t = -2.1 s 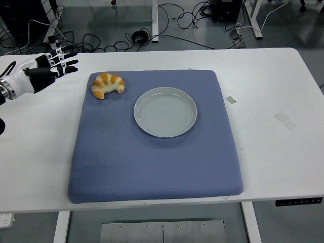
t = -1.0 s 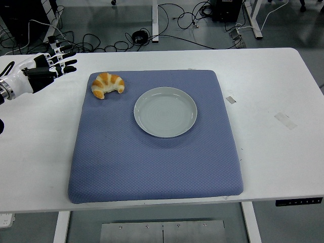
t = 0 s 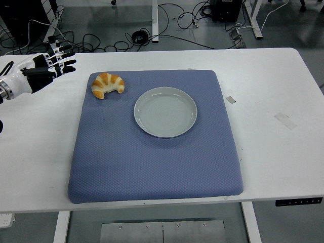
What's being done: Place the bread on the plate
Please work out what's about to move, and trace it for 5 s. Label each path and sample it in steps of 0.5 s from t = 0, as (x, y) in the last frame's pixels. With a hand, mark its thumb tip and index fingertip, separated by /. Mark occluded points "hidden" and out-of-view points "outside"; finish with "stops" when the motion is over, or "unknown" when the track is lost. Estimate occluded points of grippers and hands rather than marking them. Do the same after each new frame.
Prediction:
white and black robot hand: (75, 69)/(71, 47) (75, 66)/(71, 43) (74, 59)/(70, 35) (73, 58)/(69, 30) (79, 70)/(78, 41) (89, 77)/(90, 48) (98, 85)/(102, 56) (103, 91)/(107, 64) (104, 94)/(108, 71) (104, 94)/(107, 74) (104, 90)/(108, 79)

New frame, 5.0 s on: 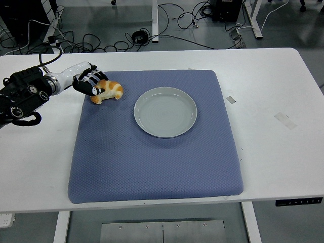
croissant bread: (107, 91) (106, 88) (114, 83) (134, 84) (151, 92) (163, 100) (162, 104) (161, 109) stops
white and black robot hand: (104, 91)/(108, 79) (104, 87)/(107, 76) (111, 82)/(115, 71) (132, 83)/(136, 72) (149, 91)/(155, 80) (161, 98)/(167, 88) (160, 103)/(166, 93) (159, 106)/(166, 93) (158, 108)/(167, 89) (157, 100)/(162, 73) (147, 82)/(146, 48)

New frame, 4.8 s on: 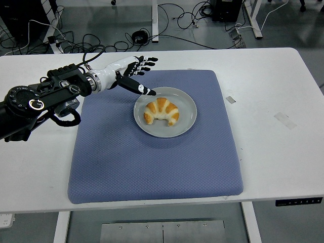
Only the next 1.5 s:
white and black robot hand: (155, 94)/(157, 60) (135, 66)/(131, 32) (117, 50)/(109, 17) (102, 45)/(90, 13)

